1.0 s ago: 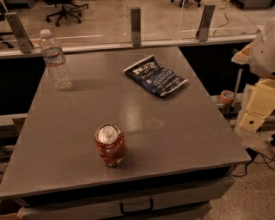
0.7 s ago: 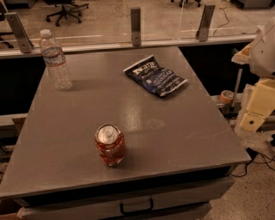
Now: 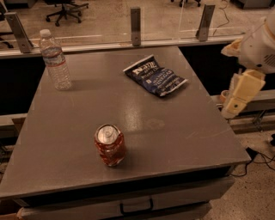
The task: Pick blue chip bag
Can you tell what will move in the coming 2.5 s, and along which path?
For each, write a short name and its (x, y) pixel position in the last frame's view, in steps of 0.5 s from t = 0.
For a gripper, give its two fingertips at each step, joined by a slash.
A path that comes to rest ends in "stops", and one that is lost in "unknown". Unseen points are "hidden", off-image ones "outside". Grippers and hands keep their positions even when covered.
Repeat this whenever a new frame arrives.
blue chip bag: (155, 76) (155, 76) (155, 76) (155, 76) (154, 73) (153, 70)
robot gripper: (227, 116)/(225, 109) (201, 101)/(202, 94) (178, 94)/(180, 84) (166, 94)/(167, 80) (156, 90)/(159, 80) (151, 86)/(156, 81)

